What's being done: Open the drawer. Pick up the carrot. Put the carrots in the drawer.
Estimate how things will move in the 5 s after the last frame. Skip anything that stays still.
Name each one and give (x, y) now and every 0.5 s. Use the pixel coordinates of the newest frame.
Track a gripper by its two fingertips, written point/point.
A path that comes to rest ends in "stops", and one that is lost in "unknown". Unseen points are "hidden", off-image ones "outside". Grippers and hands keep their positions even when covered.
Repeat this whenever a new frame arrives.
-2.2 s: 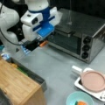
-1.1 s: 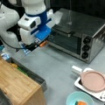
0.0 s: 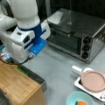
gray drawer: (19, 81) (19, 81) (19, 81) (19, 81) (19, 81) (19, 81) (19, 81) (20, 80) (22, 79) (24, 77) (26, 76)
yellow toy bell pepper: (13, 67) (13, 67) hidden (13, 67) (13, 67) (13, 67) (13, 67) (13, 67) (15, 66) (17, 65) (18, 64)
green toy cucumber: (22, 73) (22, 73) hidden hidden hidden hidden hidden (23, 72) (24, 71) (26, 70) (28, 69)
gripper: (31, 58)/(42, 48) (31, 64)/(42, 54) (31, 71)/(42, 60) (31, 74)/(41, 63) (32, 75)/(42, 65) (32, 75)/(42, 65) (34, 74)/(44, 64) (35, 74)/(45, 63) (38, 72)/(47, 62) (40, 71)/(49, 61) (43, 69)/(52, 59)

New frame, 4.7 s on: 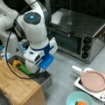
gray drawer: (25, 77) (27, 75) (28, 74) (30, 73) stops
yellow toy bell pepper: (17, 64) (19, 63) (21, 62) (23, 61) stops
green toy cucumber: (27, 69) (29, 68) (30, 67) (32, 66) (32, 66) hidden (32, 66) stops
gripper: (41, 70)/(50, 60) (44, 68)/(53, 58) (45, 66)/(55, 57) (46, 65)/(55, 56) (45, 66)/(55, 57) (41, 69)/(51, 60) (40, 65)/(51, 55) (41, 60)/(52, 51) (46, 58)/(56, 49) (60, 63)/(69, 53) (63, 66)/(72, 56)

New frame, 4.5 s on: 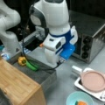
gripper: (60, 63)/(69, 53) (63, 66)/(72, 56) (63, 71)/(73, 61) (68, 78)/(78, 66) (71, 85)/(82, 73) (71, 96)/(81, 82) (72, 103)/(82, 90) outside/(84, 93) outside/(85, 96) outside/(85, 98) outside/(85, 99)

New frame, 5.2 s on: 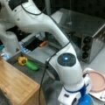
orange toy carrot: hidden hidden hidden hidden (78, 95) (76, 90) (72, 76) (68, 65) (62, 58) (57, 51) (51, 49)
gripper: outside/(85, 99) outside/(86, 100) outside/(84, 102) outside/(85, 102) (78, 98)/(82, 92) (72, 86)/(77, 80) (68, 75)/(71, 69) (69, 58)/(71, 52) (70, 54)/(69, 48) (59, 49)/(58, 43) (50, 53)/(48, 48)

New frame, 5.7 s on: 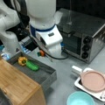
orange toy carrot: (44, 53) (40, 56) (36, 59) (37, 62) (38, 66) (39, 68) (41, 71) (43, 76) (40, 71) stops
gripper: (45, 55)/(42, 50) (41, 59)/(37, 54) (38, 61)/(34, 57) (37, 66)/(33, 62) (39, 68)/(35, 65) (42, 71)/(37, 68) (43, 72)/(38, 69) (43, 73)/(39, 70) (46, 75)/(36, 68) (42, 70)/(32, 61) (34, 57)/(28, 47)

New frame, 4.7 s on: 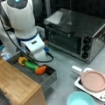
gripper: (38, 64)/(30, 55) (32, 53)/(29, 42) (34, 49)/(36, 38) (38, 48)/(41, 38) (39, 49)/(43, 39) (43, 51)/(48, 41) (45, 53)/(50, 43) (47, 55)/(53, 46) (49, 59)/(55, 49) (48, 61)/(55, 52) (48, 62)/(55, 52)

